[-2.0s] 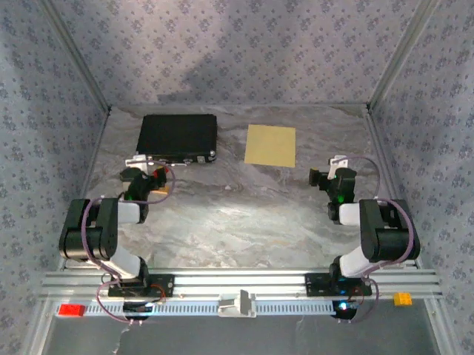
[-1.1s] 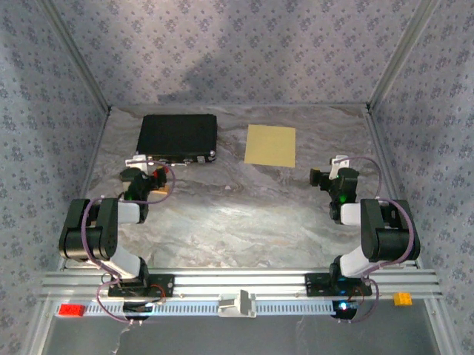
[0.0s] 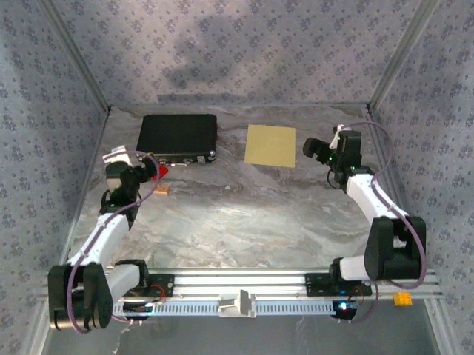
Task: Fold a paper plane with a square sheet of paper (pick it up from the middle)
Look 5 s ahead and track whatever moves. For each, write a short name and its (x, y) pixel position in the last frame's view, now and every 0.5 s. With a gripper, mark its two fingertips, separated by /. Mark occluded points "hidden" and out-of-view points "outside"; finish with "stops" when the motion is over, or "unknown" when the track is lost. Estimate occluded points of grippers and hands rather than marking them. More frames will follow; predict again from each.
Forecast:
yellow paper sheet: (270, 146) (270, 146) (268, 159) (265, 173) (261, 186) (254, 200) (247, 206) (244, 209) stops
robot's left gripper: (123, 166)/(148, 156) (155, 175)/(175, 165) (177, 182)/(197, 176) (182, 187)/(202, 182) (186, 193)/(205, 186) (182, 195)/(203, 188) (178, 198)/(198, 190) (184, 201)/(204, 195) (219, 202)/(240, 200) (233, 205)/(255, 205) (230, 208)/(254, 209)
robot's right gripper: (309, 144)/(332, 151) (277, 145)/(295, 156) (267, 142)/(285, 153) (265, 155)/(283, 164) (255, 189)/(274, 199) (248, 190)/(268, 200) (245, 192)/(264, 203) (242, 196)/(262, 207) (290, 173)/(310, 187) (297, 184)/(316, 198) (294, 185)/(312, 199)

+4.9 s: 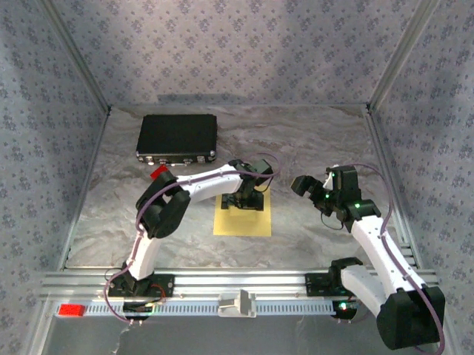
yellow paper sheet: (242, 210) (242, 210) (242, 210) (242, 210) (242, 210) (242, 210) (242, 210) (241, 210) (241, 210) (245, 200) (269, 189)
robot's left gripper: (230, 208)/(254, 209) (230, 209)/(254, 210) (233, 209)/(256, 209) (232, 209)/(255, 208) (231, 209)/(254, 208) (231, 209)/(254, 209) (231, 209)/(254, 209) (233, 209)/(253, 209) (237, 207)/(248, 208) (242, 198)/(251, 196) (262, 190)/(266, 185)
robot's right gripper: (294, 185)/(312, 199) (291, 188)/(309, 202) (290, 189)/(308, 203) (289, 190)/(308, 203) (289, 190)/(308, 203) (290, 191)/(308, 204) (290, 191)/(309, 205) (291, 191)/(310, 205) (295, 193)/(314, 208) (302, 188)/(321, 205) (297, 185)/(313, 200)

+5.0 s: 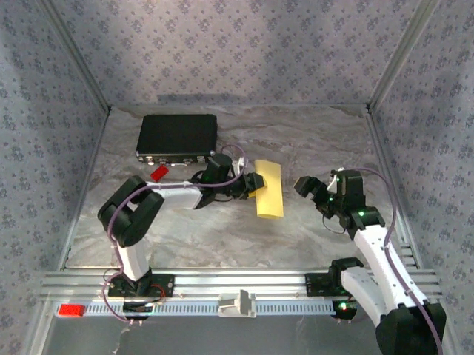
yellow paper sheet: (269, 189) (261, 202) (257, 204) (254, 204) stops
robot's left gripper: (262, 189)/(266, 185) (252, 203)/(257, 198) (246, 204)/(256, 199) (240, 203)/(250, 200) stops
robot's right gripper: (297, 185)/(314, 200) (293, 190)/(307, 202) (288, 193)/(302, 205) (286, 194)/(300, 206) (285, 194)/(300, 206) (284, 195)/(299, 207) (280, 197)/(295, 209) (277, 200)/(293, 211) stops

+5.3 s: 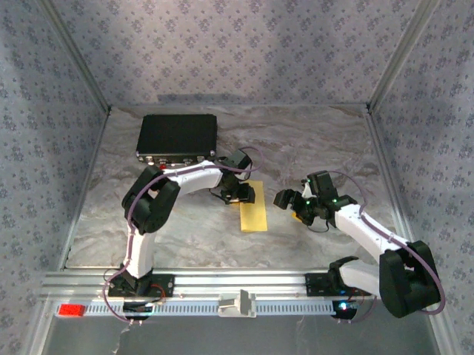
robot's left gripper: (239, 204)/(250, 203) (239, 204)/(250, 203) (238, 204)/(249, 203) (238, 204)/(249, 203) (238, 204)/(249, 204) (238, 204)/(249, 204) (238, 204)/(249, 204) (238, 204)/(249, 204) (238, 204)/(249, 204) (235, 199)/(249, 199) (249, 195)/(249, 195)
robot's right gripper: (275, 203)/(292, 214) (275, 208)/(282, 212) (274, 207)/(281, 211) (273, 208)/(280, 212) (273, 208)/(280, 212) (273, 208)/(280, 212) (267, 206)/(267, 206) (259, 203)/(259, 204) stops

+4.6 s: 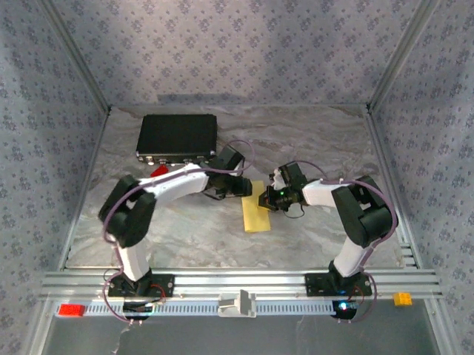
robot's left gripper: (234, 194)/(248, 193) (250, 195)/(250, 195) (249, 201)/(249, 201) (243, 205)/(243, 205) (248, 194)/(248, 194) (245, 197)/(245, 197) (246, 192)/(246, 192) (244, 190)/(244, 190) (243, 187)/(243, 187) (241, 183)/(241, 183) (237, 179)/(237, 179)

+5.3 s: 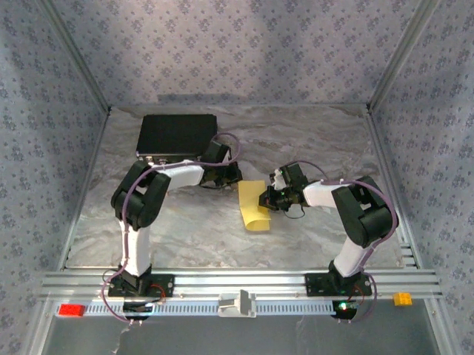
robot's left gripper: (240, 179)/(241, 179) (246, 195)/(247, 194) (249, 207)/(250, 207) (245, 212)/(245, 212) (249, 209)/(250, 209) (247, 221)/(247, 220) (249, 217)/(249, 216) (247, 228)/(248, 228) (243, 225)/(243, 225) (245, 218)/(245, 218) (239, 232)/(240, 232)

